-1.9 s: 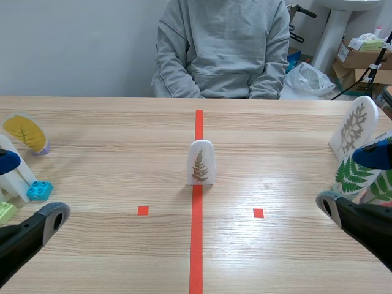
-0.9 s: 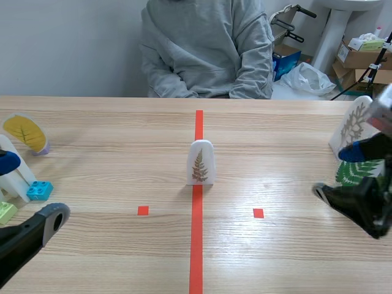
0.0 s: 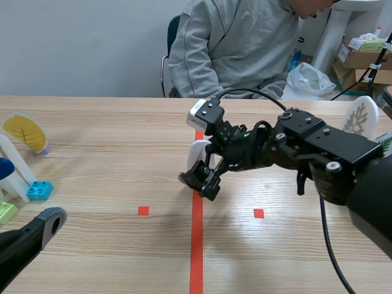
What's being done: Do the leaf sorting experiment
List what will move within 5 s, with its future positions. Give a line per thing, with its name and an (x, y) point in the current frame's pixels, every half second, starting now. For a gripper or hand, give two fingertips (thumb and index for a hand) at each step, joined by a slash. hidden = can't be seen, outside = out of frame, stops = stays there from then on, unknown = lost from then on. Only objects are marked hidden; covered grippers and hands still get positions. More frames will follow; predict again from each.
white tile with brown fern: (201, 163) (201, 163) (199, 166) (203, 162) (247, 168) (311, 179) (353, 191) (383, 203) (380, 209) stops
green leaf card on yellow block: hidden hidden hidden hidden hidden hidden hidden hidden hidden (198, 96) (182, 82)
hand on the left: outside outside outside outside outside outside outside outside outside (193, 94)/(189, 99) (192, 111)/(185, 114)
robot's left gripper: (10, 171)/(55, 207) (10, 171)/(55, 207) (10, 171)/(55, 207) (10, 171)/(55, 207) (9, 171)/(55, 207) (9, 171)/(55, 207) (9, 171)/(55, 207) (9, 171)/(55, 207) (9, 171)/(55, 207) (9, 171)/(55, 208) (8, 165)/(53, 200)
robot's right gripper: (184, 171)/(202, 148) (191, 172)/(205, 156) (195, 163)/(198, 159) (196, 162)/(197, 160) (244, 160)/(246, 159) (313, 177)/(315, 175) (352, 193)/(355, 192) (387, 198)/(391, 197) (373, 207)/outside (389, 265)/outside (340, 218)/(378, 175)

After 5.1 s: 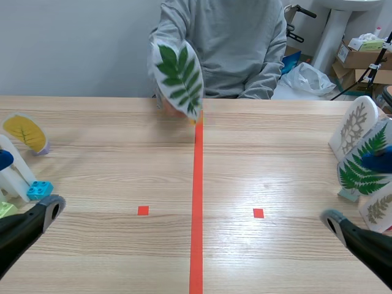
green leaf card on yellow block: (178, 80) (195, 141) (195, 141) (195, 142) (195, 142) (195, 142) (195, 142) (195, 142) (195, 142) (195, 142) (195, 139)
hand on the left: (192, 114)/(184, 118) (203, 172)/(191, 175) outside outside outside outside outside outside outside outside (188, 79)/(183, 82)
robot's left gripper: (9, 162)/(54, 196) (10, 158)/(55, 192) (10, 160)/(55, 193) (10, 160)/(55, 193) (10, 160)/(55, 193) (9, 158)/(54, 191) outside/(40, 226) stops
robot's right gripper: (331, 204)/(369, 156) (310, 204)/(343, 154) (308, 197)/(342, 148) (308, 198)/(342, 148) (311, 207)/(344, 157) (321, 201)/(354, 157) (301, 157)/(330, 130) (220, 144)/(242, 120) (184, 156)/(206, 131) (195, 146)/(201, 138) (197, 142)/(198, 141)

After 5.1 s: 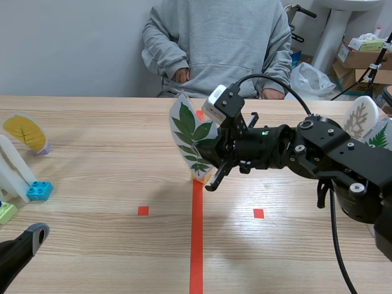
green leaf card on yellow block: (195, 138) (252, 138) (310, 138) (367, 137) (366, 140) stops
green fern card on teal block: (366, 161) (371, 164) (376, 167) (381, 170) stops
hand on the left: (188, 79)/(183, 82) (186, 84)/(181, 87) (184, 89)/(179, 92) (181, 94)/(176, 97) outside outside (189, 92)/(186, 97) (189, 93)/(184, 98) (189, 94)/(183, 98) (189, 95)/(182, 99) (192, 93)/(186, 99)
hand on the right: (262, 97)/(268, 101) outside outside outside outside outside (256, 69)/(265, 81) (254, 81)/(256, 91) (253, 91)/(252, 98) (254, 93)/(254, 99) (255, 95)/(256, 100)
robot's left gripper: outside/(40, 226) outside/(40, 226) outside/(40, 226) outside/(40, 225) outside/(40, 225) outside/(40, 225) outside/(40, 225) outside/(40, 225) (7, 208)/(46, 230) (6, 205)/(45, 226) (6, 205)/(45, 226)
robot's right gripper: (197, 141)/(198, 141) (219, 140)/(220, 139) (319, 134)/(320, 134) (369, 141)/(369, 141) (359, 143)/(378, 139) (354, 153)/(380, 148) (340, 184)/(371, 174) (346, 213)/(375, 191) (320, 190)/(353, 159) stops

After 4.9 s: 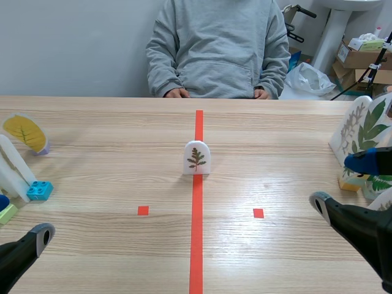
small white tile with green sprig: (197, 158) (197, 158) (197, 158) (197, 158) (197, 158) (197, 158) (197, 158) (197, 158) (195, 158) (197, 157) (221, 148)
hand on the left: (189, 96)/(182, 100) (205, 80)/(203, 97) (202, 83)/(200, 97) (193, 89)/(188, 97) (188, 93)/(181, 98) stops
robot's right gripper: (320, 190)/(353, 160) (320, 190)/(353, 160) (321, 192)/(354, 161) (326, 200)/(359, 170) (325, 144)/(356, 124) (247, 150)/(267, 134) (197, 150)/(216, 134) (184, 160)/(202, 144) (190, 153)/(196, 147) (194, 151)/(196, 149) (218, 142)/(221, 140)

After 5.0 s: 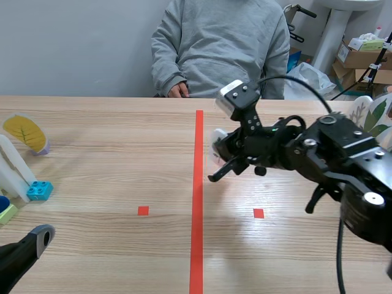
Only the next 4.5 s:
small white tile with green sprig: (221, 148) (276, 175) (338, 199) (368, 207) (366, 209) stops
hand on the left: (188, 96)/(181, 99) (190, 93)/(185, 98) (176, 58)/(179, 78) (145, 15)/(134, 25) (140, 52)/(121, 55) (156, 87)/(144, 94) (170, 97)/(164, 100) stops
hand on the right: outside outside (288, 99)/(300, 100) (297, 63)/(317, 74) (275, 74)/(290, 83) outside outside outside outside outside
robot's left gripper: (7, 206)/(45, 228) (7, 206)/(45, 228) (7, 206)/(45, 228) (7, 206)/(45, 228) (7, 206)/(45, 228) (7, 206)/(45, 228) (6, 204)/(45, 226) outside/(39, 196) (5, 183)/(56, 206) unknown
robot's right gripper: (218, 142)/(221, 140) (254, 174)/(257, 173) (346, 188)/(349, 187) (372, 198)/(376, 198) (359, 200)/(390, 196) (359, 220)/outside (348, 283)/(387, 253) (316, 215)/(361, 173) (302, 228)/(346, 183) unknown

